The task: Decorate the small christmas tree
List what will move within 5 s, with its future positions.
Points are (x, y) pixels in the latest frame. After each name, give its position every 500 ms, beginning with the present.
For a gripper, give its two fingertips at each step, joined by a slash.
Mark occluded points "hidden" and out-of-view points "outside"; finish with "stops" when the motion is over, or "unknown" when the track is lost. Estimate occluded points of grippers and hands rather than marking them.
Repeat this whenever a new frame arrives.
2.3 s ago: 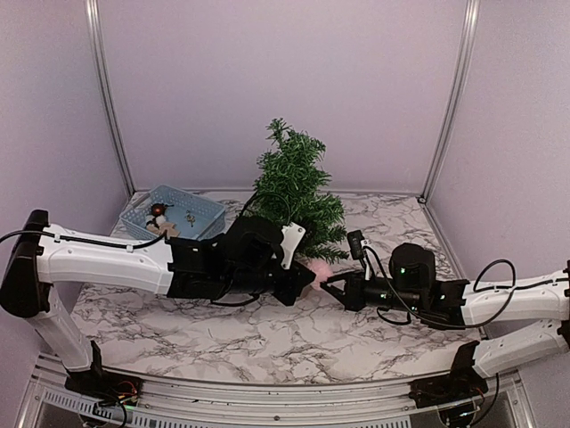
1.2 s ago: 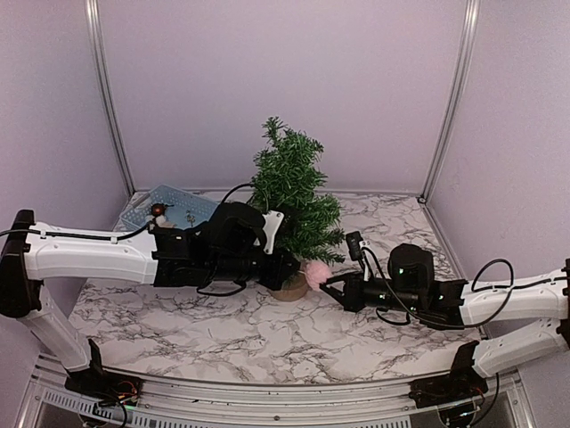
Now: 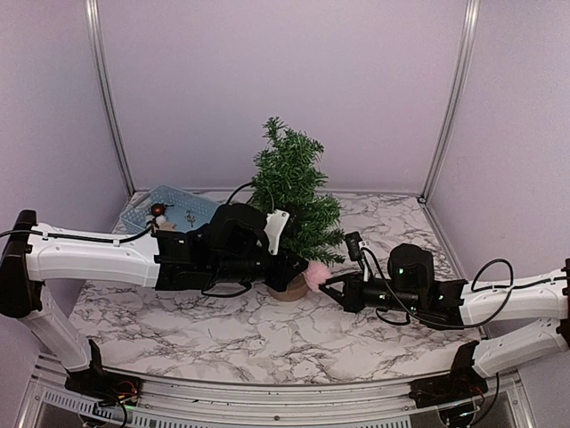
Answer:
robot's left gripper: (306, 265)/(306, 265) (304, 265)/(304, 265) (296, 265)/(297, 265) (288, 266)/(288, 266) (284, 269)/(284, 269) (270, 280)/(270, 280) (251, 279)/(262, 290) (247, 278)/(257, 291) (268, 288)/(277, 302) (272, 289)/(279, 299) (278, 286)/(283, 292)

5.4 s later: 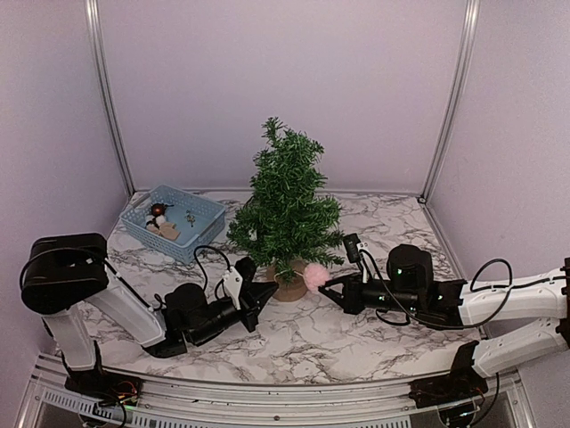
pink pom-pom ornament: (316, 276) (315, 277) (314, 278) (314, 277) (314, 277) (314, 277) (314, 277) (312, 280) (300, 292) (283, 297) (281, 296)
robot's left gripper: (277, 286)/(278, 286) (263, 286)/(263, 286) (288, 291)/(288, 291) (309, 282)/(310, 282) (300, 266)/(300, 266) (291, 260)/(291, 260) (278, 269)/(278, 269) (269, 277)/(269, 277) (272, 279)/(272, 279) (270, 275)/(280, 279) (258, 275)/(271, 282)
robot's right gripper: (320, 287)/(321, 286) (319, 288)/(320, 288) (318, 288)/(319, 287) (318, 286)/(319, 286) (318, 286)/(319, 286) (318, 286)/(319, 286) (318, 286)/(319, 286) (317, 288)/(318, 287) (308, 301)/(314, 297) (305, 303)/(320, 293) (311, 293)/(325, 283)

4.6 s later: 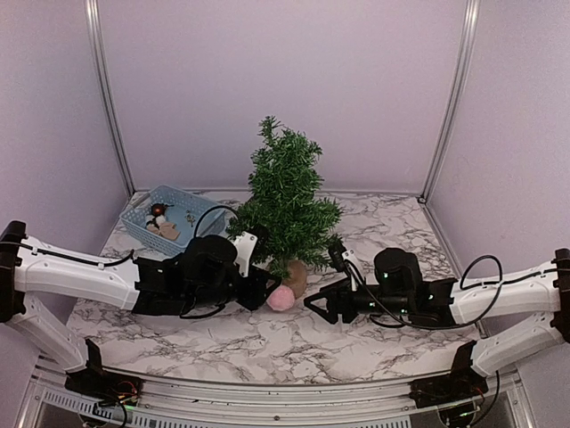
pink pom-pom ornament: (281, 298) (281, 296) (282, 295) (283, 294) (284, 292) (287, 289) (275, 285) stops
small green Christmas tree: (286, 212) (286, 212) (286, 212) (286, 212) (289, 212) (297, 210) stops
robot's left gripper: (268, 276)/(280, 281) (255, 275)/(269, 282) (215, 255)/(227, 254) (229, 270)/(236, 269) (258, 277)/(263, 276) (273, 273)/(276, 272) (266, 259)/(269, 258) (223, 222)/(231, 220) (161, 195)/(173, 190) (149, 200)/(163, 197) (151, 209)/(165, 207)
robot's right gripper: (305, 302)/(320, 293) (314, 291)/(327, 281) (337, 279)/(348, 277) (340, 277)/(349, 279) (322, 267)/(328, 269) (316, 265)/(321, 267) (324, 273)/(330, 275) (335, 266)/(342, 267) (340, 260)/(347, 261) stops

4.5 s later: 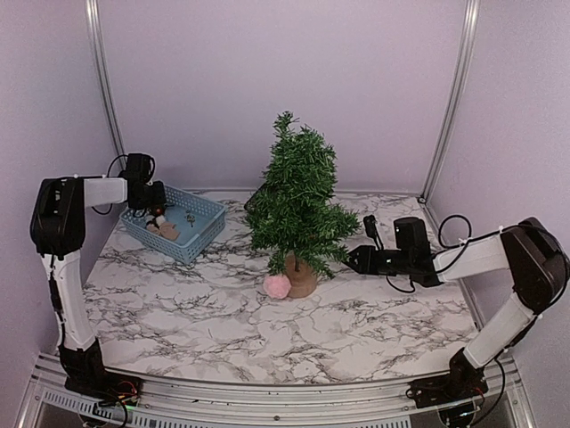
white cotton boll ornament: (156, 221) (156, 221) (156, 221) hidden (167, 210) (170, 194) (198, 199) (243, 236) (275, 263) (293, 279) (296, 282)
dark red bauble: (158, 210) hidden hidden hidden hidden (153, 222) (140, 226) hidden hidden hidden hidden
robot's left gripper: (149, 200)/(163, 197) (151, 209)/(165, 207) (159, 217)/(170, 215) (167, 222)/(168, 222) (166, 187)/(166, 187) (168, 177)/(168, 177) (192, 177)/(192, 177) (252, 228)/(252, 228) (292, 256)/(292, 256) (297, 262)/(297, 262) (299, 261)/(300, 263)
robot's right gripper: (342, 259)/(350, 260) (340, 261)/(348, 262) (340, 259)/(347, 261) (340, 259)/(347, 260) (341, 252)/(348, 253) (349, 240)/(357, 240) (366, 235)/(378, 224) (351, 244)/(356, 220) (303, 292)/(304, 264) (299, 286)/(300, 266) (300, 274)/(300, 274)

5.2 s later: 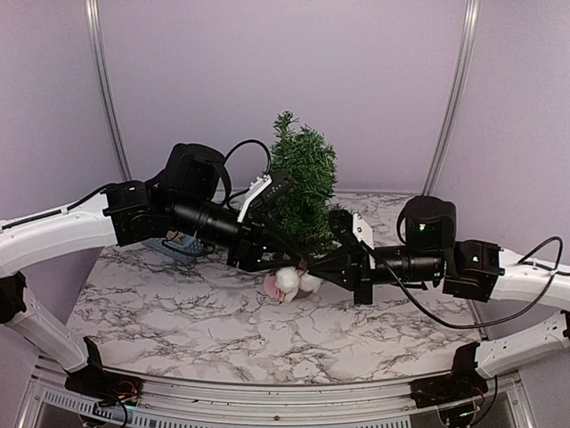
pink pom-pom ornament: (277, 285) (277, 285) (277, 285) (277, 285) (282, 284) (292, 282) stops
white cotton boll ornament: (297, 283) (349, 240) (346, 241) (340, 246) (335, 250) (338, 243) (339, 243) (339, 242) stops
robot's left gripper: (294, 247)/(299, 260) (252, 202)/(266, 219) (252, 215)/(267, 231) (253, 221)/(268, 237) (251, 222)/(267, 239) (252, 223)/(267, 241) (253, 226)/(269, 243) (253, 226)/(269, 244) (252, 226)/(269, 243) (243, 219)/(261, 232) (221, 218)/(245, 226)
robot's right gripper: (309, 268)/(309, 268) (359, 219)/(359, 218) (348, 222)/(348, 222) (344, 215)/(344, 215) (338, 225)/(338, 225) (344, 229)/(344, 228) (344, 230)/(358, 218) (351, 243)/(364, 235) (349, 237)/(349, 237) (339, 226)/(340, 226) (334, 234)/(344, 225)

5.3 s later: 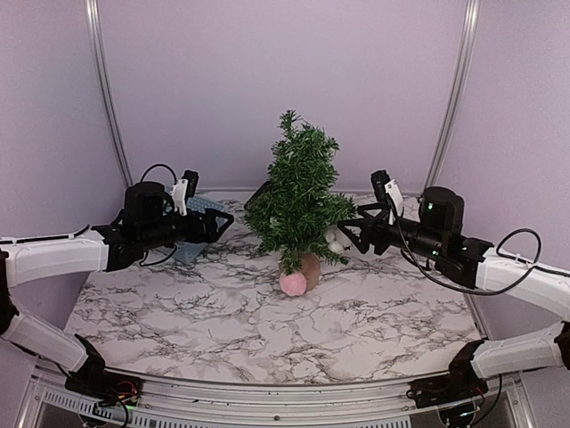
pink pom-pom ornament: (292, 283) (292, 283) (292, 283) (294, 283) (312, 286) (327, 285) (329, 284) (329, 283) (332, 276) (334, 267) (337, 261)
white cotton boll ornament: (337, 238) (338, 238) (338, 238) (340, 238) (347, 234) (350, 230) (350, 229) (347, 227) (342, 224) hidden hidden
robot's left gripper: (207, 218)/(232, 219) (232, 245)/(243, 245) (263, 247)/(270, 247) (278, 260)/(284, 260) (283, 271)/(287, 271) (280, 277)/(284, 276) (281, 256)/(285, 255) (285, 266)/(288, 265) (280, 269)/(283, 268) (284, 275)/(287, 275) (286, 291)/(289, 291)
robot's right gripper: (339, 224)/(358, 210) (356, 253)/(371, 251) (353, 288)/(359, 290) (339, 276)/(342, 277) (335, 274)/(337, 275) (338, 276)/(340, 277) (337, 284)/(338, 285) (326, 278)/(328, 280) (323, 273)/(324, 274) (323, 261)/(324, 262) (327, 260)/(329, 261)

